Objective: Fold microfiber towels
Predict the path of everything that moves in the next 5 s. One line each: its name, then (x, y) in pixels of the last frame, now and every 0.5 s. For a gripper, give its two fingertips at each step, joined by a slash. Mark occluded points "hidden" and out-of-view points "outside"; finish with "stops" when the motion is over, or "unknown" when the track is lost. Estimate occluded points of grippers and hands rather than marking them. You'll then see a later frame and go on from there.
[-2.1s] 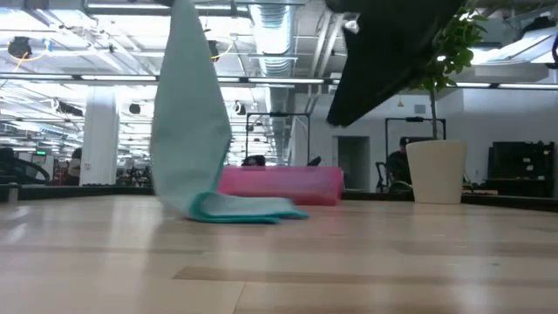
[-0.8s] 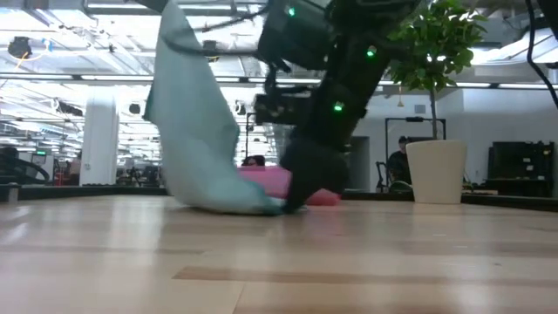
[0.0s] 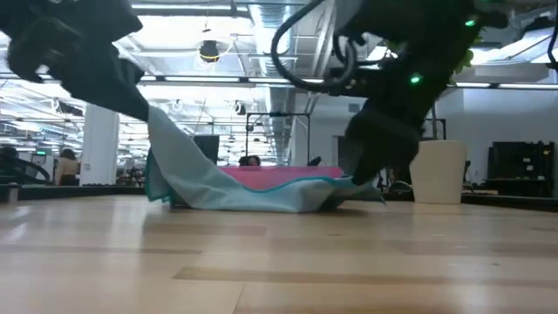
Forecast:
light blue microfiber towel: (242, 179) (253, 192) (307, 197) (307, 197) (310, 198) (323, 200) (316, 197) (281, 182) (223, 190) (244, 217) (250, 224)
robot's left gripper: (156, 121)/(155, 121) (96, 213)/(78, 218) (162, 115)/(161, 105) (232, 140)/(230, 136) (246, 206)/(243, 211) (252, 215)/(252, 216) (247, 208)/(247, 208) (240, 131)/(240, 131) (132, 97)/(132, 97) outside (17, 159)/outside
robot's right gripper: (357, 181)/(358, 179) (420, 217)/(420, 214) (494, 209)/(489, 201) (491, 199)/(487, 189) (484, 200)/(482, 190) (469, 192)/(470, 185) (422, 155)/(426, 152) (392, 190)/(396, 187) (382, 187)/(386, 186) (387, 177)/(388, 177) (391, 175)/(392, 176)

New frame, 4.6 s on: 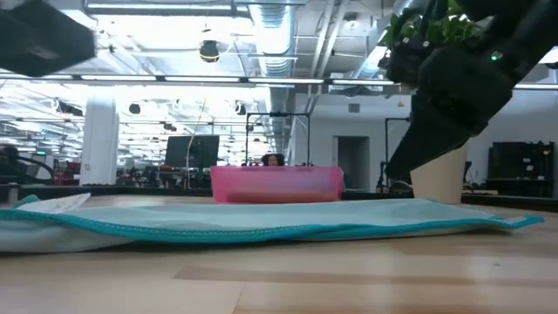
light blue microfiber towel: (253, 222) (250, 224) (248, 226) (248, 226) (263, 225) (324, 221) (324, 221) (324, 221) (324, 217) (317, 207) (301, 186)
robot's left gripper: outside outside outside outside outside (40, 125)/outside (141, 188)/(109, 209) (142, 204)/(108, 223) (156, 219)/(128, 240) (158, 220)/(133, 238) (167, 211)/(146, 221)
robot's right gripper: (388, 175)/(389, 176) (391, 175)/(392, 176) (395, 176)/(395, 179) (349, 140)/(348, 148) (354, 219)/(356, 216) (381, 176)/(382, 176) (320, 134)/(314, 141) (230, 210)/(227, 204) (234, 249)/(233, 238) (248, 220)/(248, 219) (201, 106)/(202, 107)

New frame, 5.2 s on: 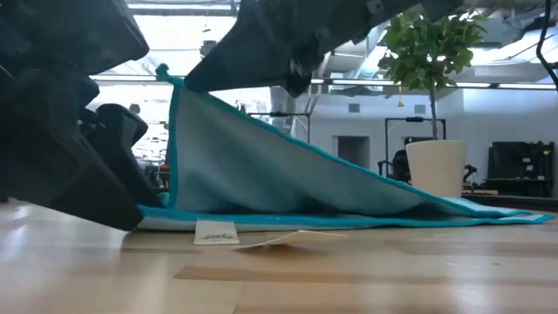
light blue microfiber towel: (295, 178) (314, 208) (312, 207) (309, 206) (310, 207) (319, 215) (319, 216) (312, 215) (301, 213) (289, 210) (283, 211)
robot's left gripper: (157, 220)/(134, 228) (155, 219)/(133, 226) (162, 204)/(139, 204) (107, 159)/(94, 156) (117, 171)/(116, 171) (138, 190)/(120, 202) (167, 189)/(144, 207) (176, 205)/(155, 218) (165, 193)/(165, 193) (148, 167)/(148, 167) (145, 136)/(144, 137)
robot's right gripper: (192, 87)/(193, 87) (170, 163)/(172, 163) (167, 159)/(168, 159) (160, 149)/(162, 150) (157, 167)/(159, 168) (156, 206)/(160, 206) (158, 228)/(162, 227) stops

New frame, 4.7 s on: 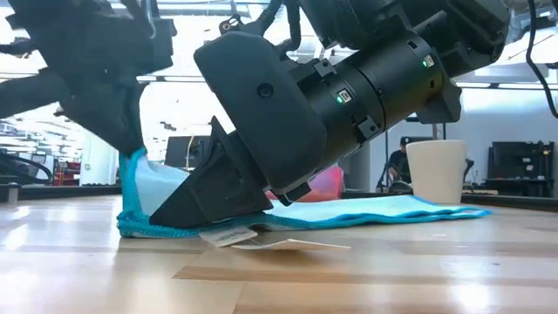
light blue microfiber towel: (284, 209) (282, 213) (279, 216) (270, 218) (245, 231) (228, 239) (218, 244) (219, 245) (222, 246) stops
robot's left gripper: (138, 158)/(138, 158) (132, 147)/(125, 152) (162, 132)/(151, 141) (179, 189)/(177, 191) (164, 227)/(164, 227) (129, 225)/(129, 225) (159, 168)/(159, 168) (220, 195)/(220, 195) (215, 211)/(215, 211) (202, 190)/(202, 190) (84, 160)/(52, 159)
robot's right gripper: (160, 231)/(163, 231) (159, 231)/(163, 231) (157, 235)/(161, 234) (166, 262)/(170, 261) (171, 289)/(178, 284) (282, 176)/(263, 191) (412, 117)/(402, 117) (436, 203)/(436, 200) (452, 202)/(450, 199) (379, 126)/(373, 135) (282, 92)/(257, 110)

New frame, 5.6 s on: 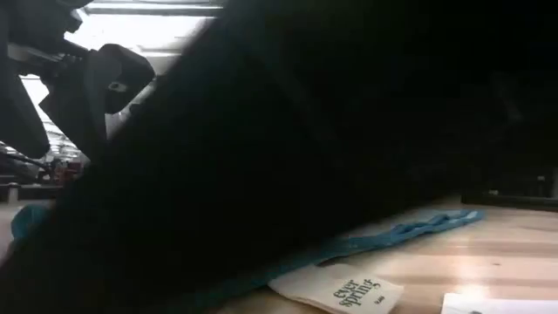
light blue microfiber towel: (223, 248) (223, 248) (221, 251) (218, 255) (252, 196) (307, 199) (341, 208) (345, 211) stops
robot's left gripper: (98, 158)/(42, 156) (91, 158)/(34, 154) (98, 157)/(45, 153) (174, 112)/(140, 110) (215, 109)/(190, 107) (218, 110)/(194, 109) (218, 110)/(194, 109) (214, 108)/(189, 103) (233, 81)/(209, 72) (259, 153)/(244, 162) (257, 187)/(248, 196)
robot's right gripper: (7, 305)/(112, 217) outside/(179, 300) outside (282, 264)/(282, 262) (336, 100)/(336, 101) (396, 151)/(396, 151) (427, 161)/(427, 160) (447, 215)/(448, 212) (437, 129)/(444, 128) (381, 116)/(388, 111) (370, 83)/(376, 91)

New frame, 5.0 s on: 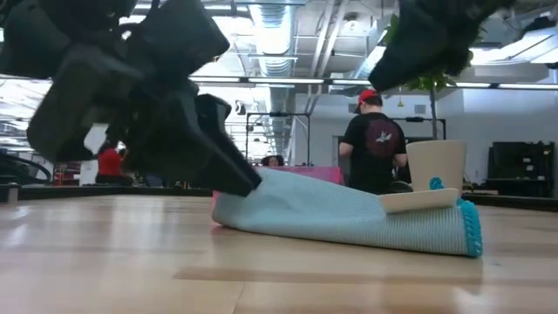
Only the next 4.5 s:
light blue microfiber towel: (345, 213) (350, 220) stops
robot's left gripper: (257, 187)/(248, 196) (242, 222)/(240, 226) (235, 229)/(234, 231) (235, 230)/(233, 233) (234, 231)/(232, 234) (234, 232)/(232, 234) (235, 231)/(234, 234) (237, 230)/(235, 232) (241, 225)/(240, 227) (242, 225)/(240, 227)
robot's right gripper: (370, 83)/(376, 91) (321, 169)/(324, 174) (288, 180)/(291, 185) (288, 195)/(291, 198) (283, 213)/(286, 213) (298, 205)/(298, 205) (311, 188)/(315, 187) (345, 194)/(348, 196) (371, 174)/(372, 175) (435, 218)/(434, 213)

